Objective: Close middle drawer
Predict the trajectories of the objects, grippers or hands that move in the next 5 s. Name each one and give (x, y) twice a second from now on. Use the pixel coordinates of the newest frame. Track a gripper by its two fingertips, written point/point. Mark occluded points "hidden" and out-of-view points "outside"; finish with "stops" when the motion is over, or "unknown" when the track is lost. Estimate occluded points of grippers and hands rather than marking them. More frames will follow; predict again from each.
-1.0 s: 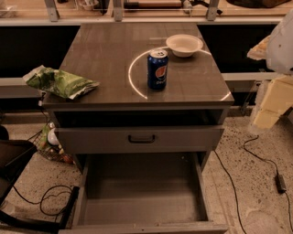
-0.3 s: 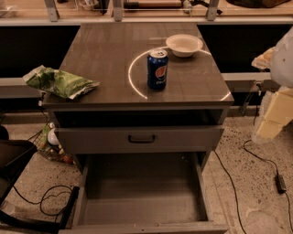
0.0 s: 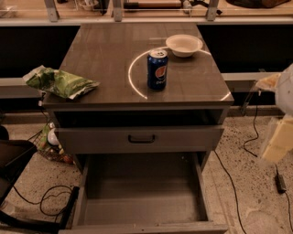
robot gripper: (256, 85)/(261, 163) (252, 126)/(261, 209) (245, 150)/(257, 232) (240, 158)/(247, 232) (231, 177)/(235, 232) (226, 198)/(230, 232) (221, 213)/(225, 232) (215, 223)/(220, 232) (208, 231)/(212, 232) (200, 229)/(204, 232) (194, 226)/(198, 232)

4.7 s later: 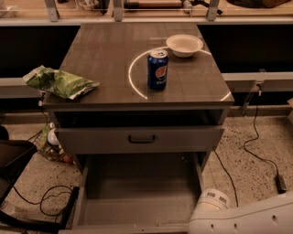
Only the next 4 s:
gray drawer with black handle: (143, 192) (143, 190) (142, 188) (142, 183) (142, 177) (142, 169) (142, 159) (142, 157) (141, 149)
robot gripper: (197, 228)/(201, 232) (192, 225)/(197, 232) (188, 222)/(192, 232) (184, 217)/(188, 232) (178, 209)/(182, 224) (170, 200)/(175, 214) (161, 190)/(166, 205) (164, 181)/(168, 195) (168, 171)/(172, 185)

